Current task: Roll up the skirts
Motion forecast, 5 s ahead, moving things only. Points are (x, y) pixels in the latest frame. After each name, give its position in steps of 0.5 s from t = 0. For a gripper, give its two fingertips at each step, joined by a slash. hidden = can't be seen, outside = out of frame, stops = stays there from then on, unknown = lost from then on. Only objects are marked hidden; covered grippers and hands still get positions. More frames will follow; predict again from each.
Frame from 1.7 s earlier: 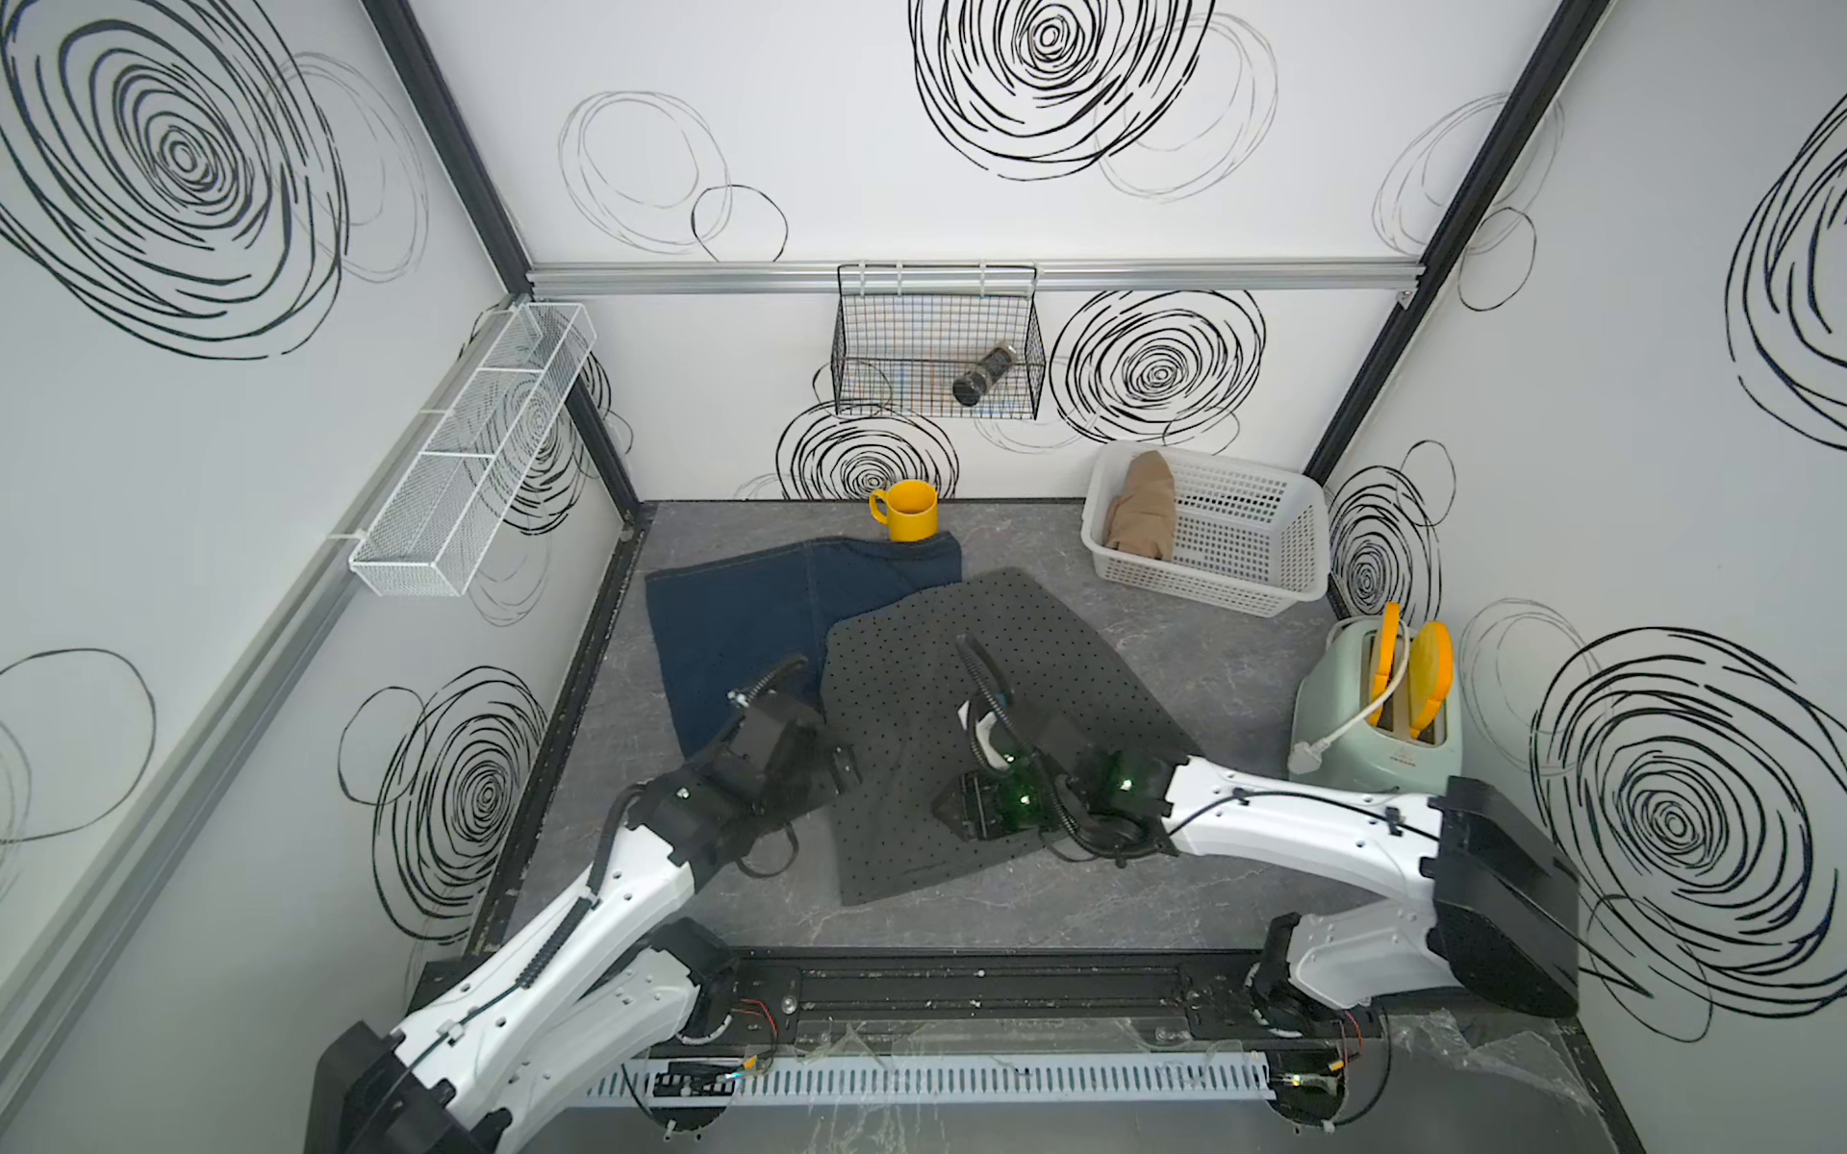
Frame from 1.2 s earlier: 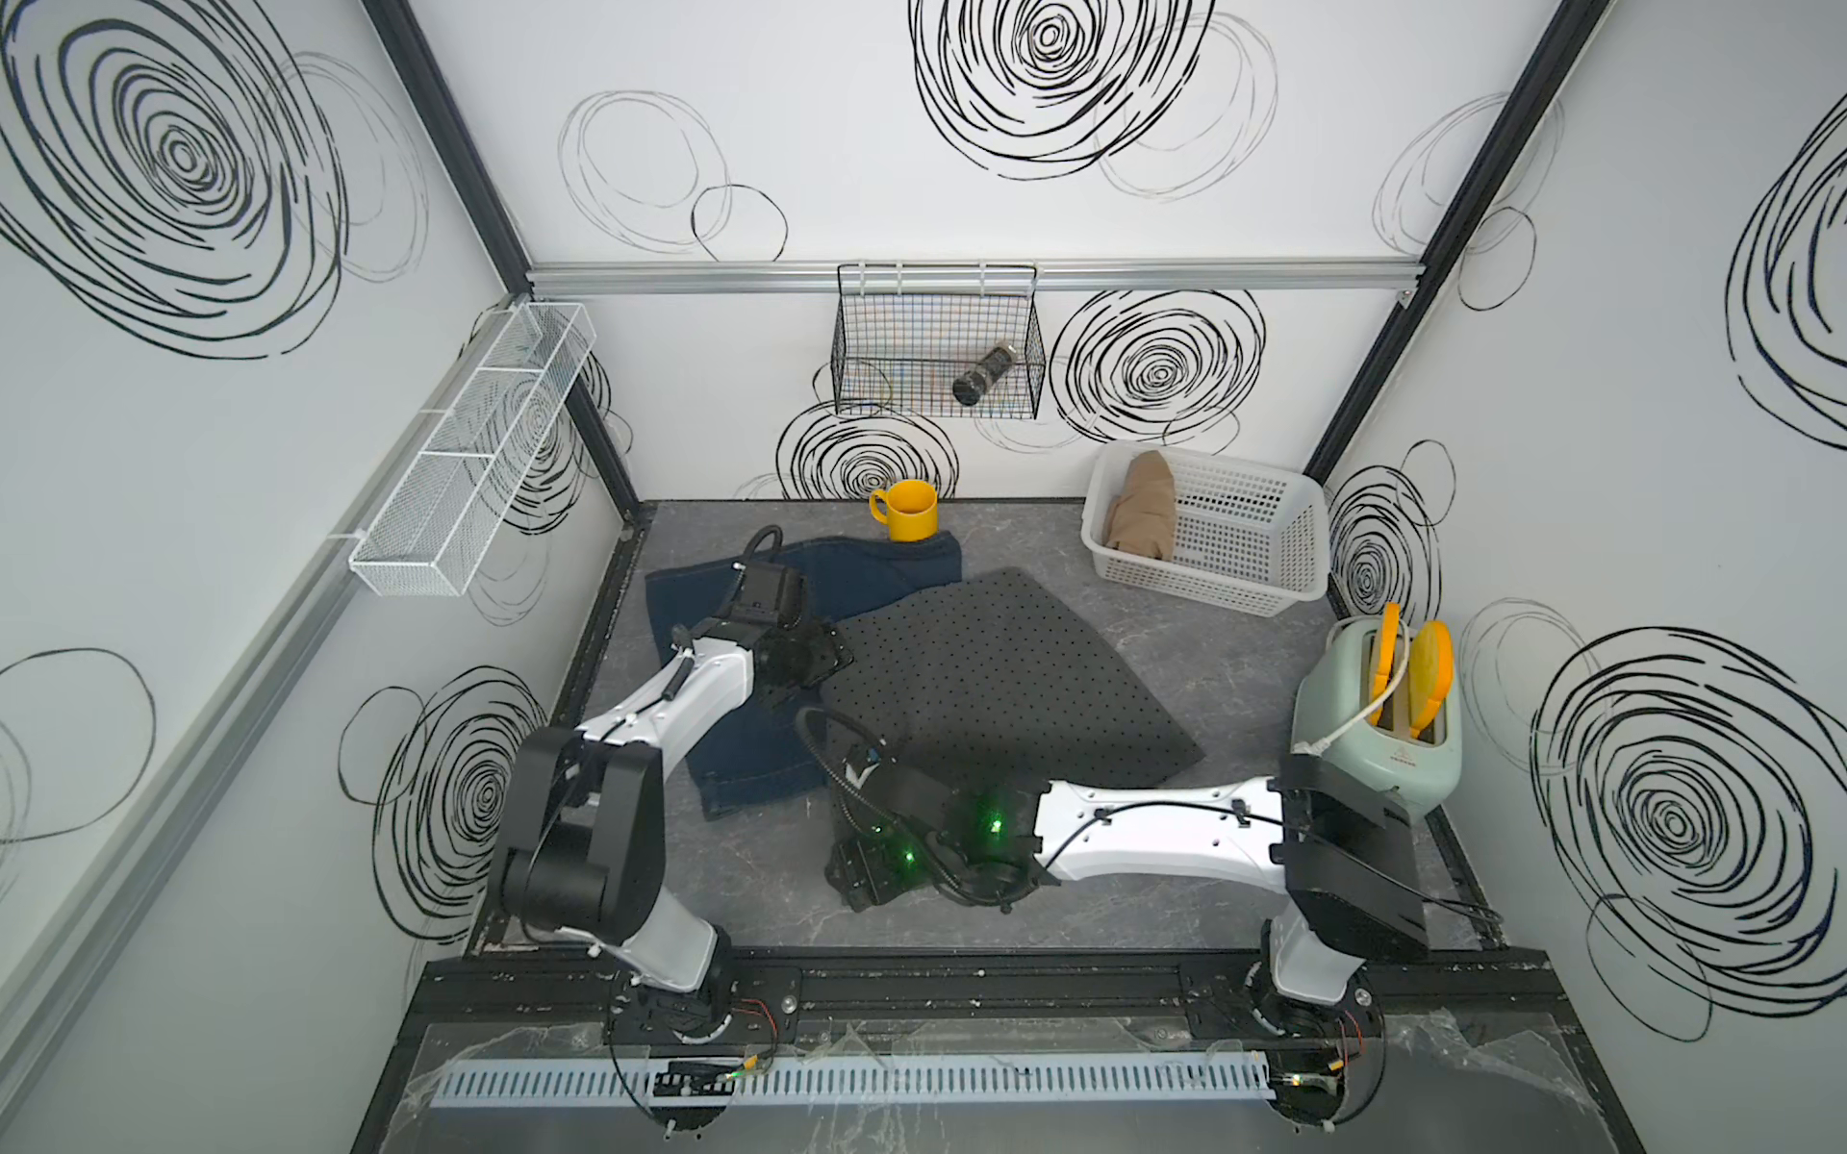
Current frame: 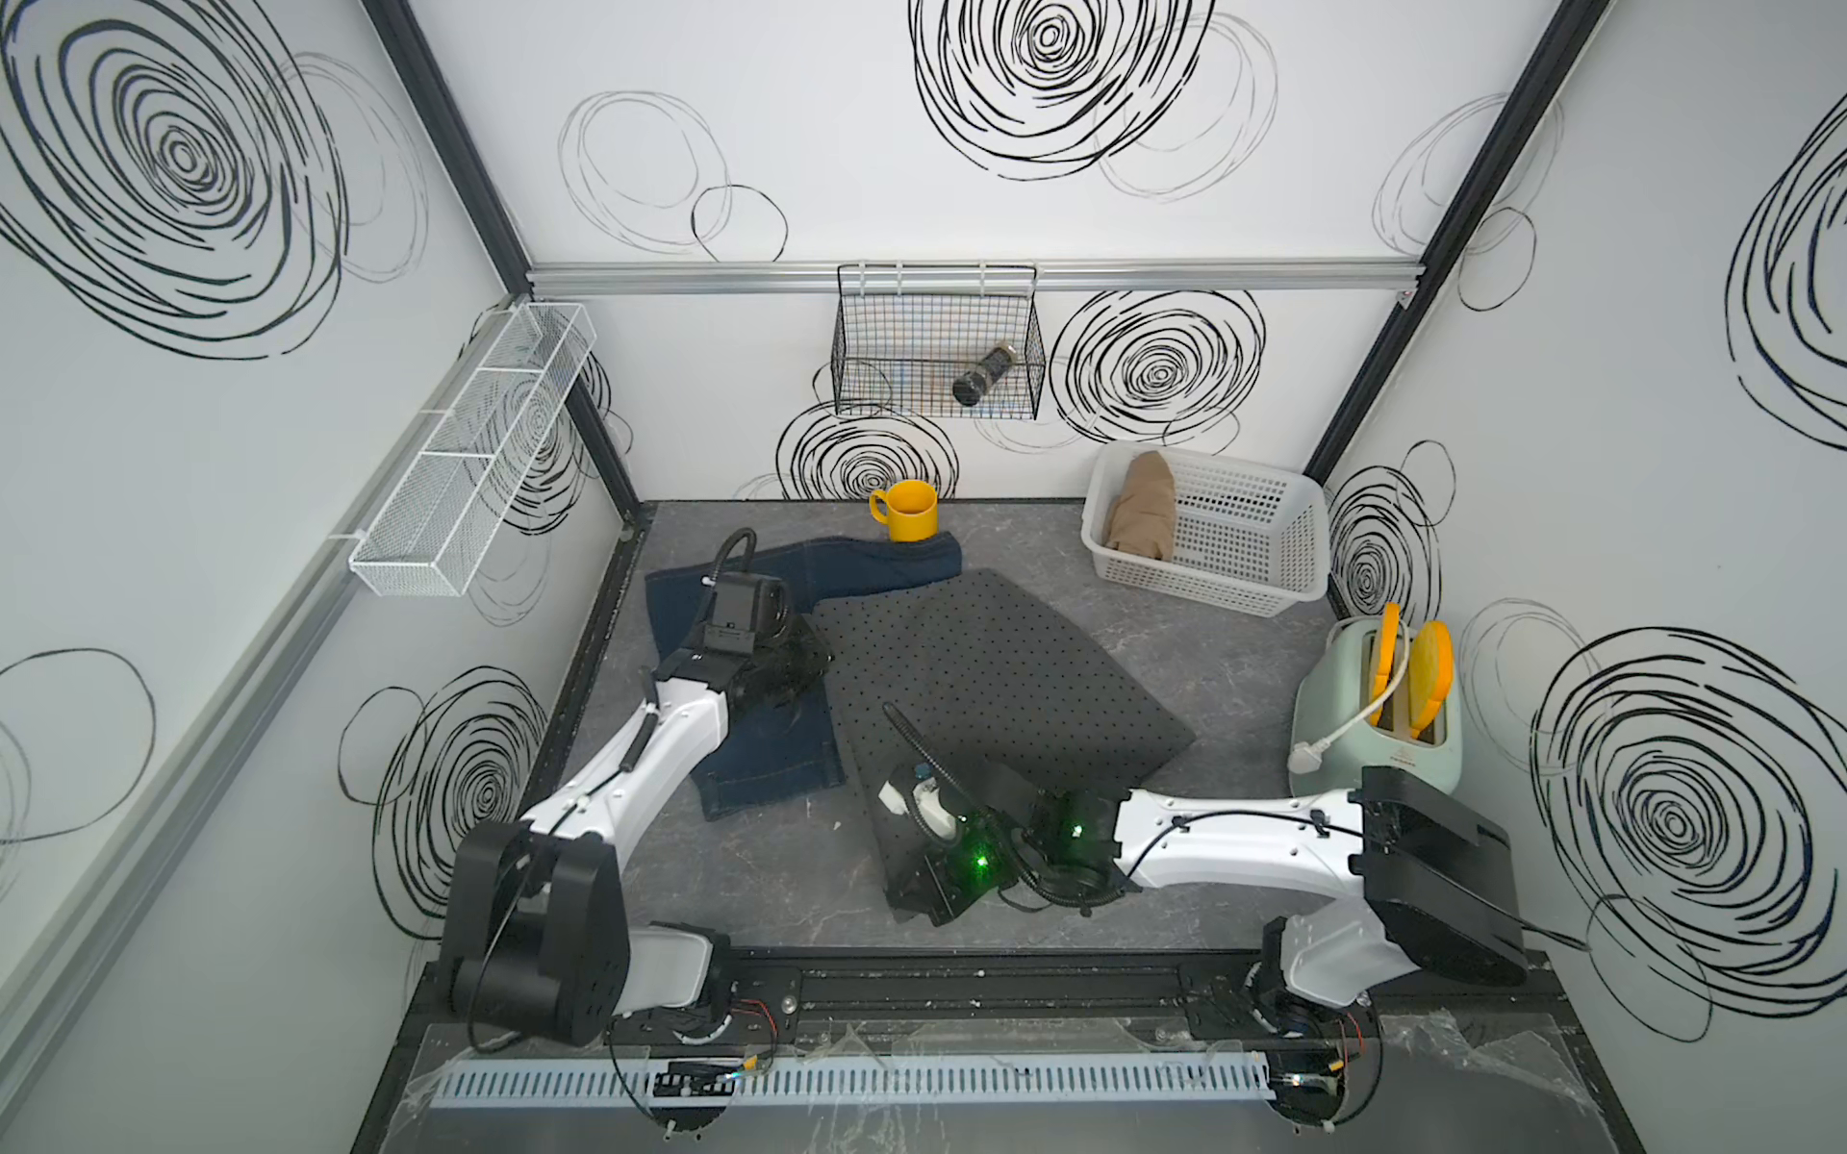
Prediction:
grey polka-dot skirt: (990, 727) (964, 730) (998, 730) (1003, 732) (1001, 730) (1001, 730) (1000, 730) (998, 730) (1005, 744) (993, 759) (990, 773)
robot's left gripper: (824, 654)/(826, 652) (806, 638)/(808, 637) (962, 566)/(964, 565) (998, 591)/(1000, 591) (975, 589)/(1026, 579) (881, 566)/(948, 549) (874, 639)/(930, 622) (904, 632)/(915, 628) (931, 614)/(935, 613) (880, 662)/(885, 660) (850, 721)/(855, 717)
robot's right gripper: (889, 902)/(891, 901) (921, 864)/(922, 863) (1054, 761)/(1056, 762) (1103, 772)/(1105, 773) (1110, 767)/(1125, 783) (1067, 719)/(1094, 731) (945, 765)/(995, 768) (941, 822)/(985, 815) (1010, 819)/(1056, 823) (1098, 777)/(1141, 809) (1089, 788)/(1130, 808)

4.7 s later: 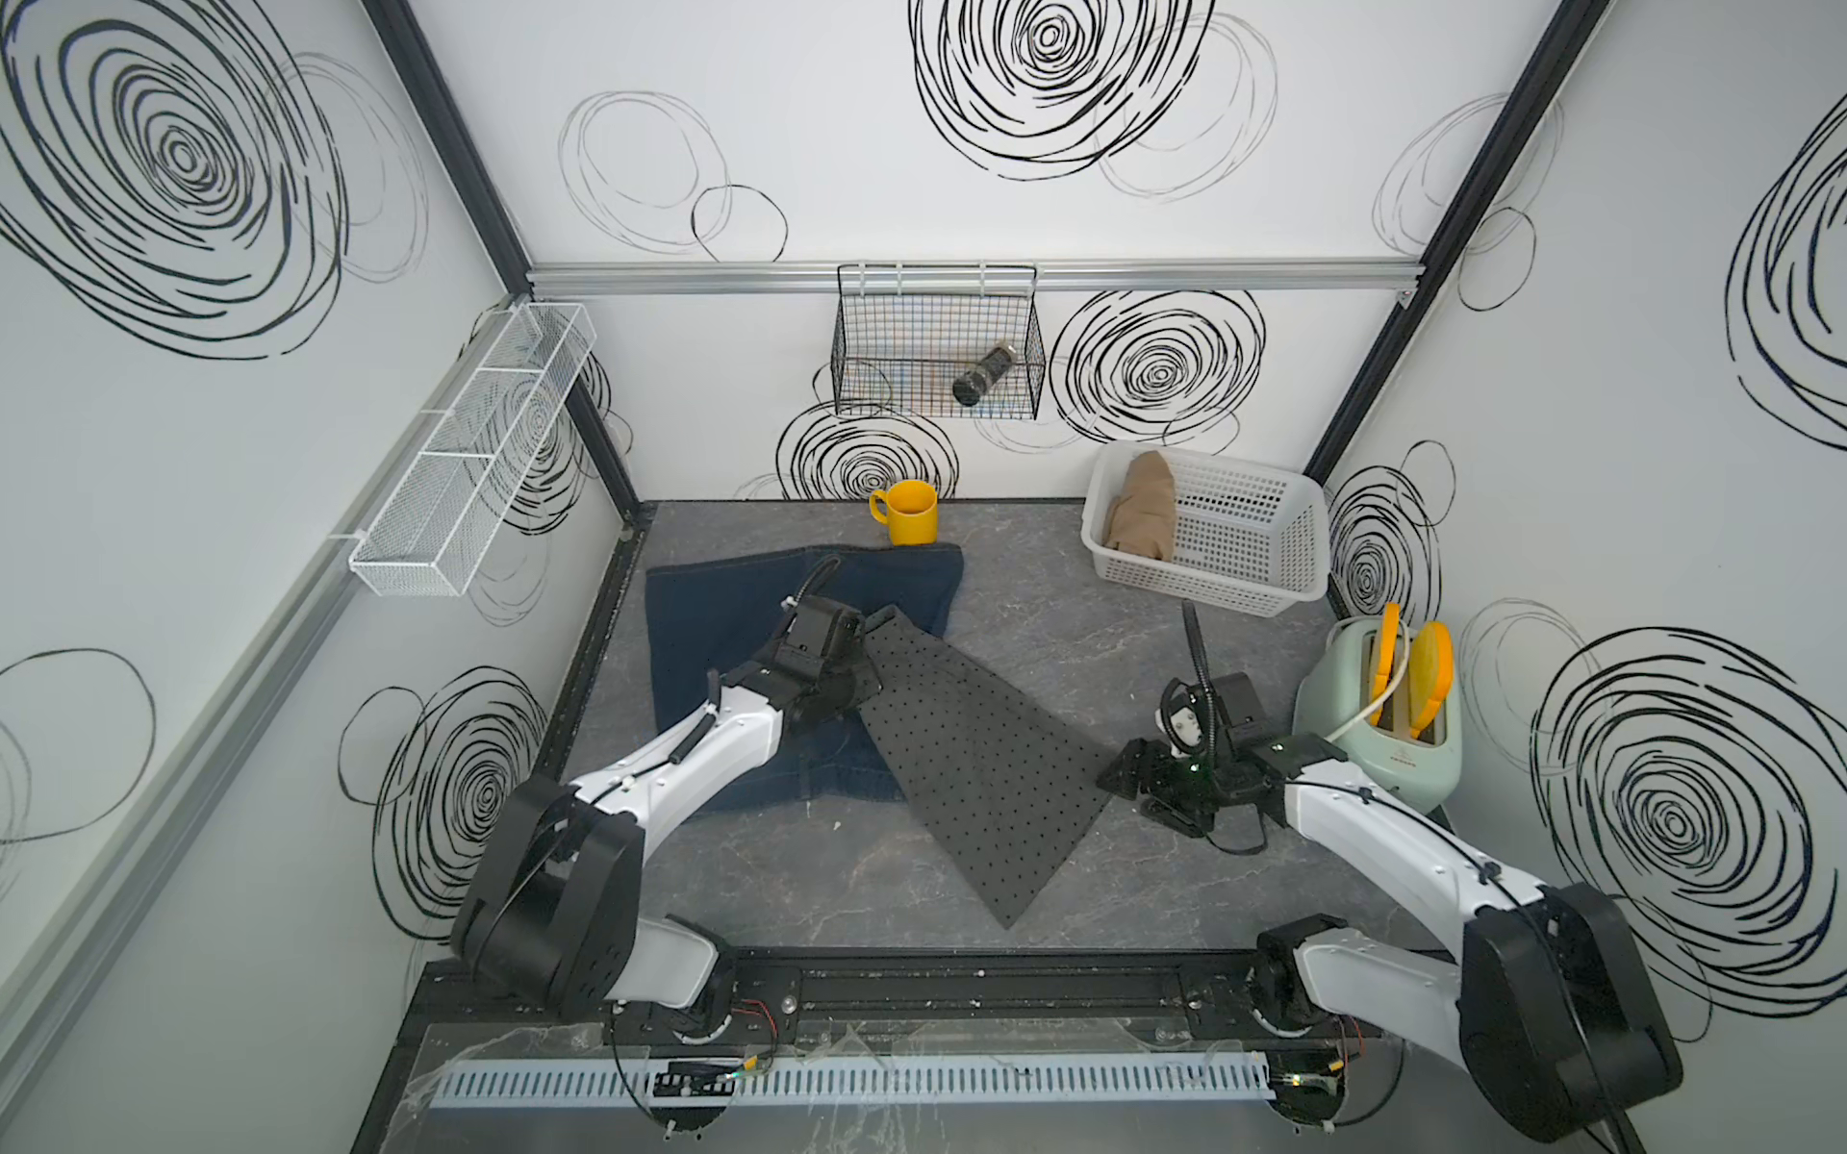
grey polka-dot skirt: (984, 765) (994, 779) (1042, 789) (1059, 792) (1065, 793) (1065, 793) (1065, 793) (1065, 793) (1059, 793) (1048, 792) (1037, 791)
robot's left gripper: (857, 679)/(862, 676) (846, 729)/(852, 725) (890, 778)/(898, 771) (904, 797)/(945, 771) (918, 711)/(953, 706) (926, 727)/(949, 726) (889, 709)/(937, 697) (856, 819)/(922, 806) (888, 808)/(933, 796) (894, 801)/(901, 800) (872, 792)/(880, 791)
robot's right gripper: (1098, 783)/(1140, 810) (1092, 783)/(1117, 793) (1154, 759)/(1157, 761) (1192, 745)/(1203, 753) (1152, 710)/(1181, 722) (1126, 742)/(1149, 756) (1130, 728)/(1165, 751) (1017, 809)/(1052, 814) (1038, 741)/(1072, 752) (1103, 716)/(1131, 733) (1050, 718)/(1083, 727)

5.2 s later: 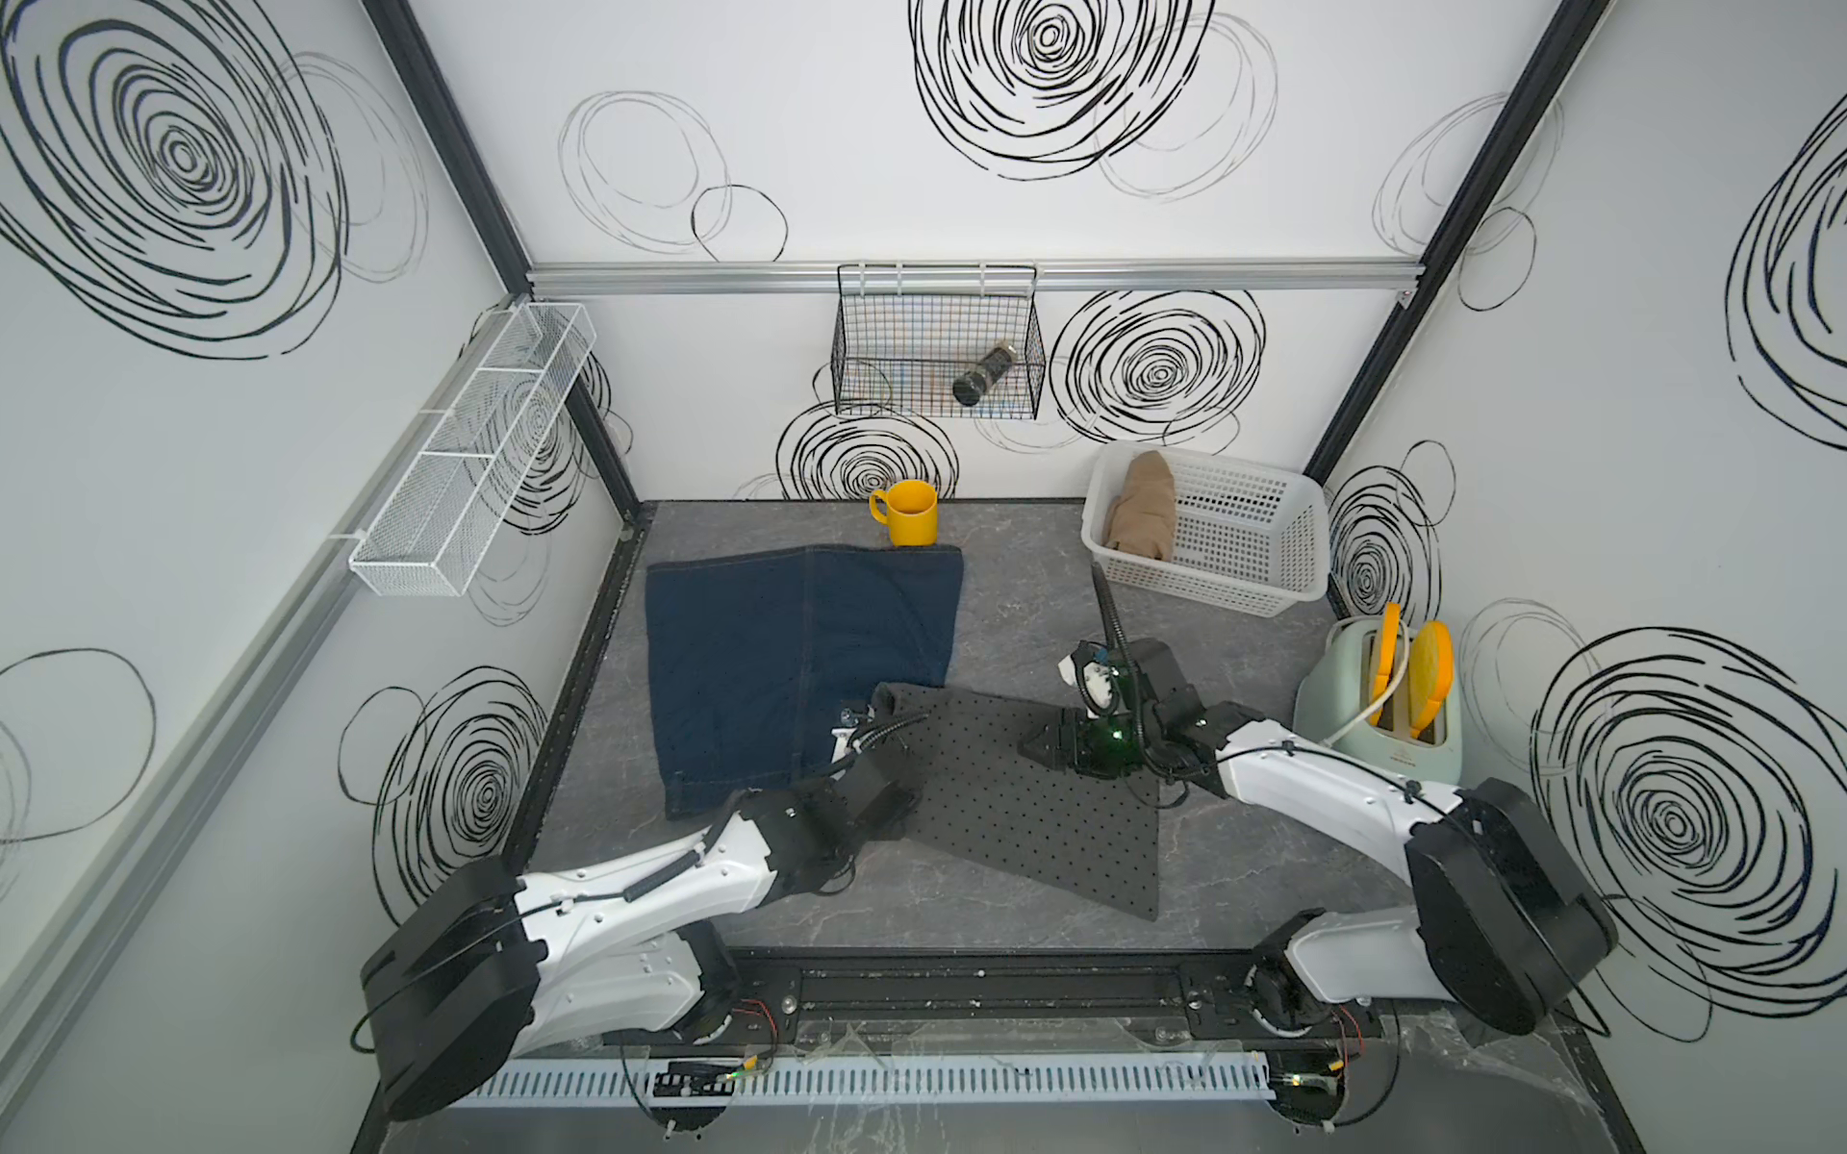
robot's left gripper: (872, 782)/(880, 782) (880, 779)/(889, 779) (814, 806)/(872, 787) (819, 771)/(881, 747) (851, 755)/(883, 744) (837, 753)/(881, 737) (731, 711)/(795, 674) (721, 723)/(780, 679) (735, 724)/(794, 680) (820, 759)/(879, 734) (874, 815)/(926, 786)
robot's right gripper: (1018, 748)/(1049, 754) (929, 726)/(940, 730) (883, 748)/(899, 754) (894, 743)/(919, 751) (917, 745)/(937, 752) (900, 775)/(935, 776) (817, 813)/(881, 805) (841, 811)/(888, 807) (870, 816)/(877, 815) (911, 857)/(916, 857) (931, 865)/(934, 864)

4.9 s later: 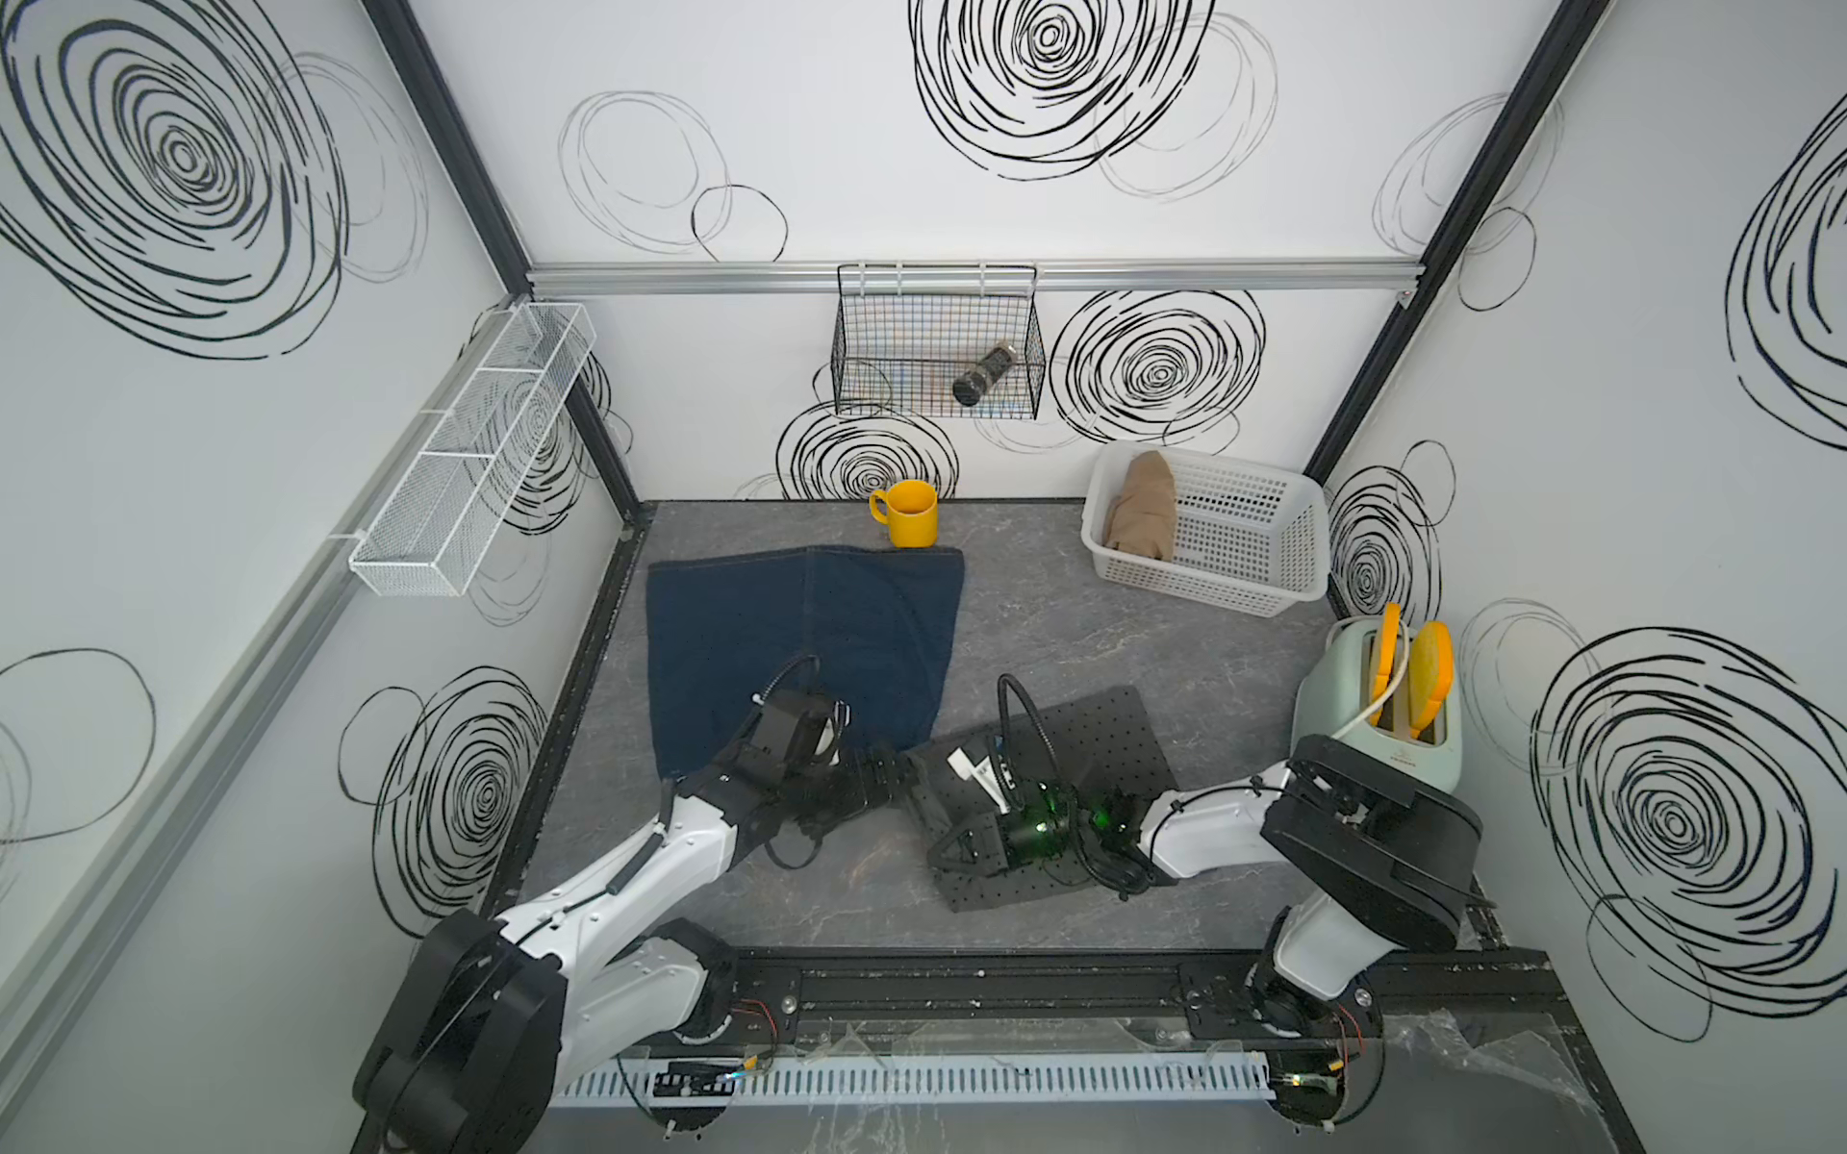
robot's left gripper: (863, 805)/(917, 779) (899, 826)/(949, 795) (915, 787)/(923, 784) (884, 746)/(892, 747) (917, 743)/(923, 747) (923, 746)/(941, 755) (938, 752)/(982, 760) (947, 751)/(993, 758) (950, 751)/(997, 757) (942, 750)/(993, 756) (924, 722)/(993, 730)
robot's right gripper: (930, 860)/(932, 859) (936, 866)/(938, 866) (926, 851)/(933, 850) (966, 805)/(995, 811) (1062, 786)/(1083, 804) (1076, 775)/(1094, 794) (1026, 796)/(1041, 807) (981, 765)/(1000, 780) (947, 768)/(982, 791) (955, 775)/(961, 779) (970, 792)/(971, 793)

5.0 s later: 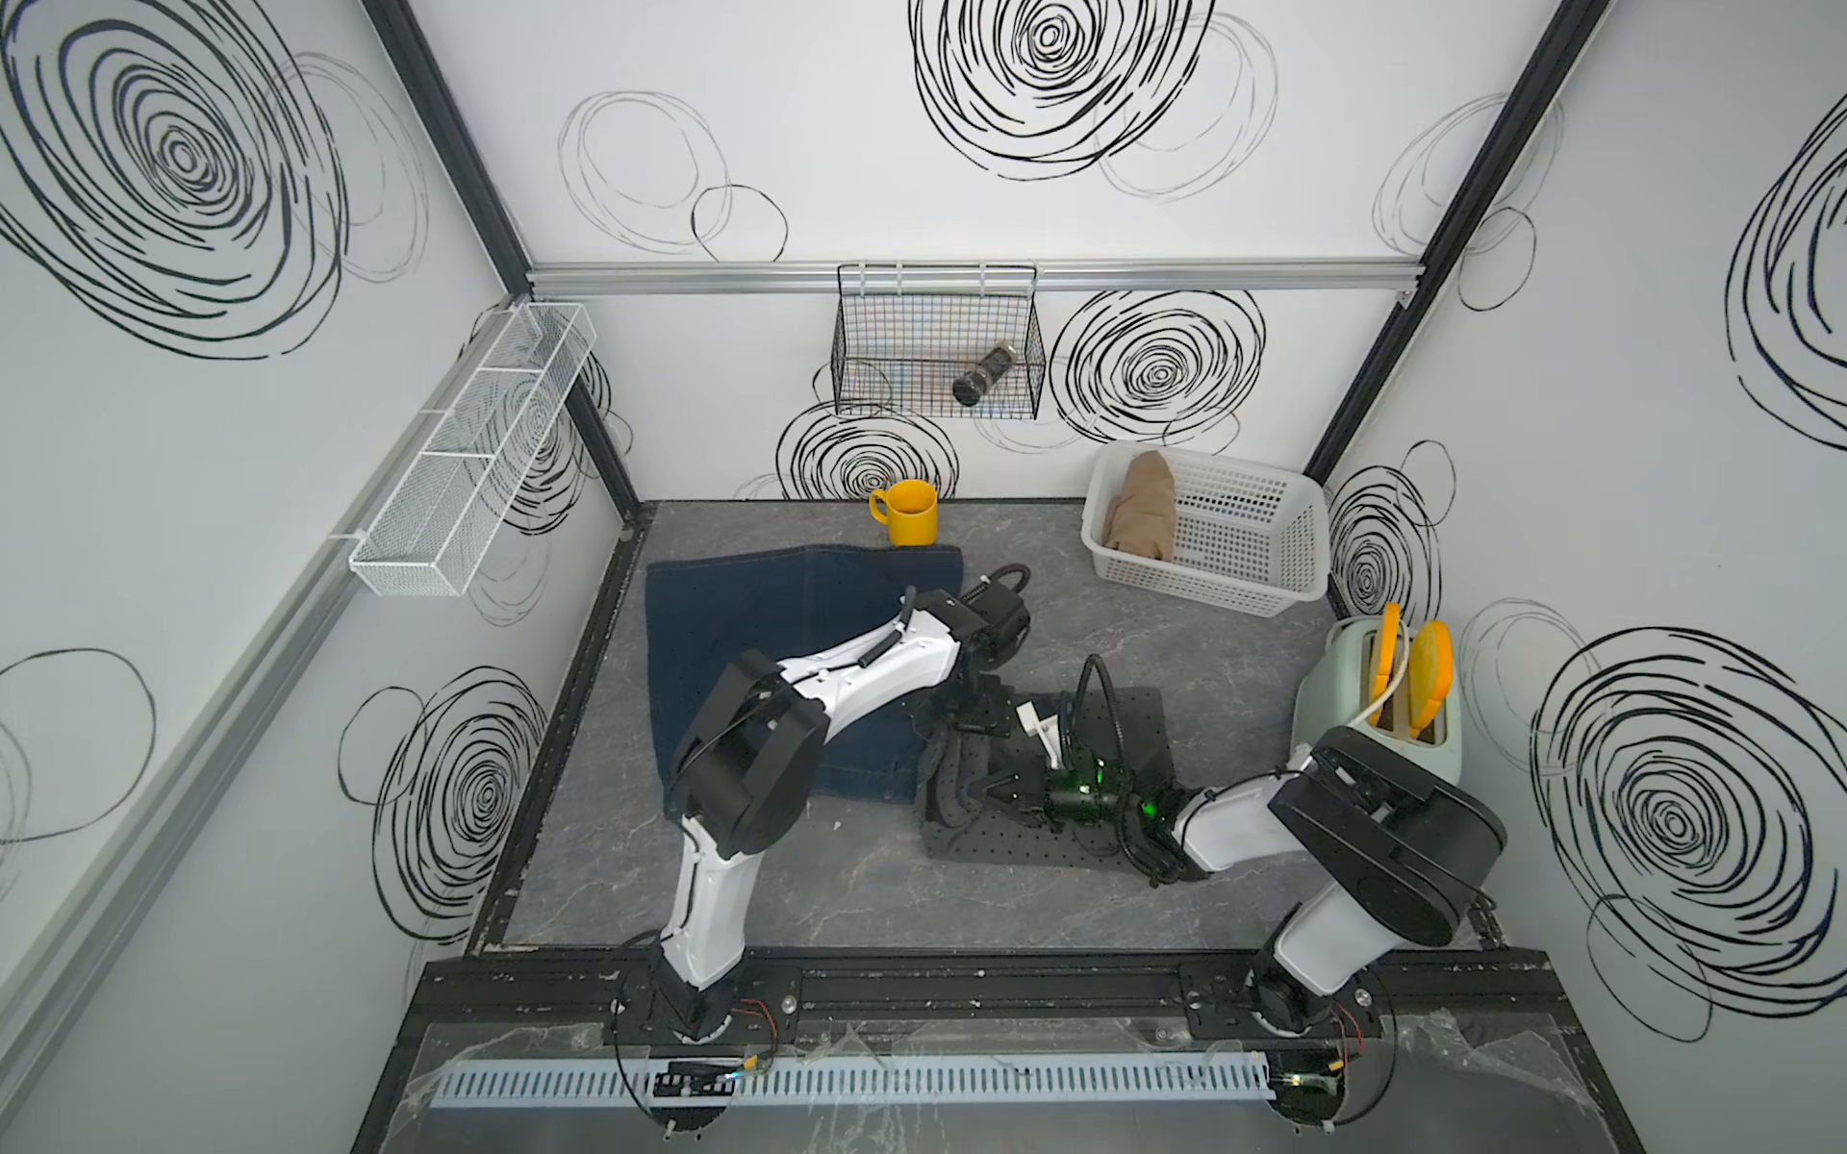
grey polka-dot skirt: (1056, 779) (1059, 779) (1066, 781) (1082, 782) (1092, 784) (1099, 786) stops
robot's left gripper: (924, 722)/(993, 730) (878, 738)/(937, 732) (939, 781)/(970, 773) (994, 778)/(998, 778) (999, 766)/(1003, 767) (1016, 782)/(1020, 783) (1017, 784)/(1028, 787) (1017, 784)/(1028, 787) (1012, 781)/(1046, 794) (953, 802)/(1012, 809) (1006, 829)/(1038, 821)
robot's right gripper: (970, 792)/(971, 793) (991, 814)/(992, 815) (989, 796)/(990, 798) (997, 795)/(1009, 804) (1032, 762)/(1057, 783) (1050, 744)/(1056, 752) (1039, 730)/(1052, 747) (1026, 741)/(1061, 763) (1027, 759)/(1033, 762) stops

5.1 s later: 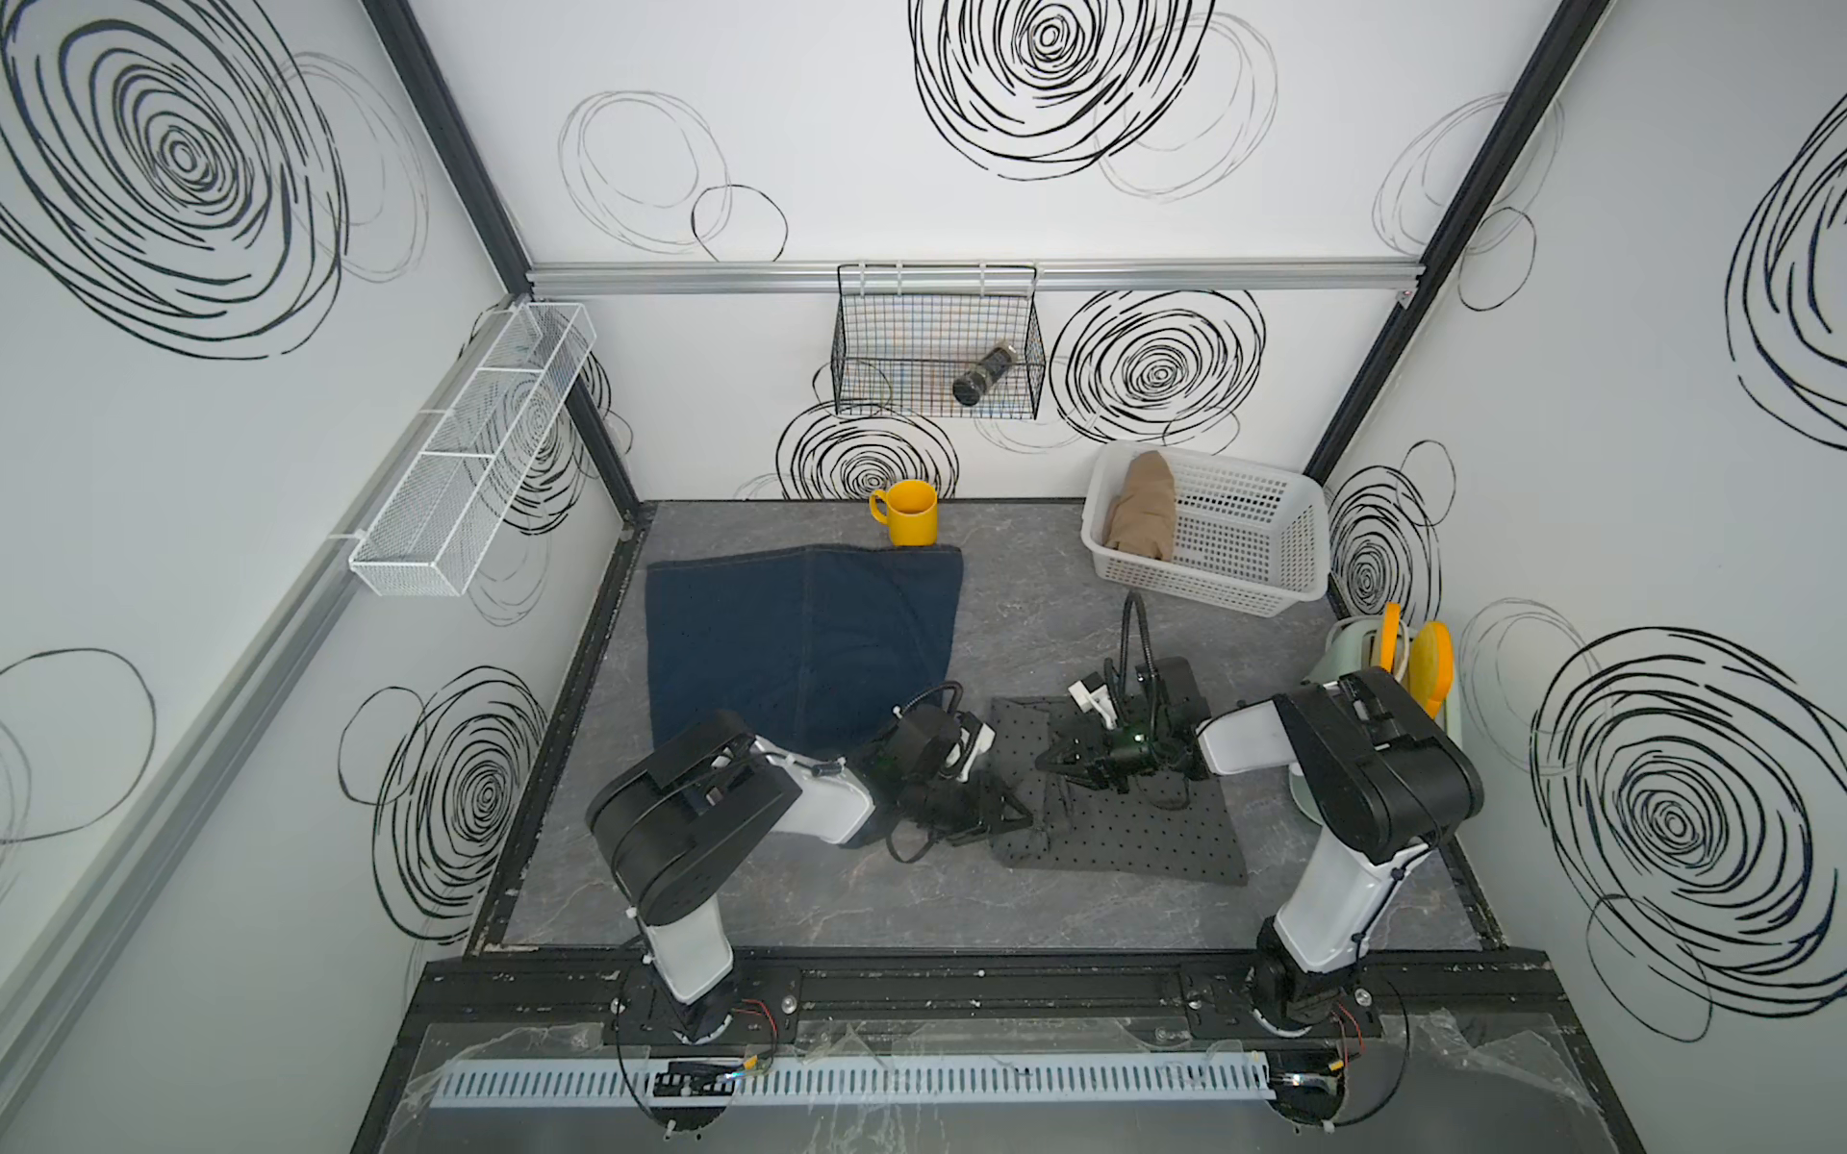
grey polka-dot skirt: (1114, 788) (1102, 782) (1039, 779) (1033, 770) (1039, 770) (1042, 773) (1045, 772) (1048, 771) (1050, 770) (1048, 770) (1064, 756)
robot's left gripper: (1012, 830)/(1033, 824) (1000, 803)/(1011, 804) (922, 753)/(932, 759) (929, 751)/(936, 758) (972, 777)/(977, 786) (980, 790)/(987, 802) (979, 787)/(993, 807) (979, 783)/(996, 804) (988, 774)/(1055, 809) (971, 749)/(1009, 755) (1009, 784)/(1034, 790)
robot's right gripper: (1037, 765)/(1039, 768) (1014, 758)/(1019, 765) (1001, 725)/(1017, 748) (1052, 707)/(1058, 721) (1090, 727)/(1096, 740) (1092, 724)/(1103, 749) (1046, 679)/(1069, 707) (1020, 704)/(1027, 712) stops

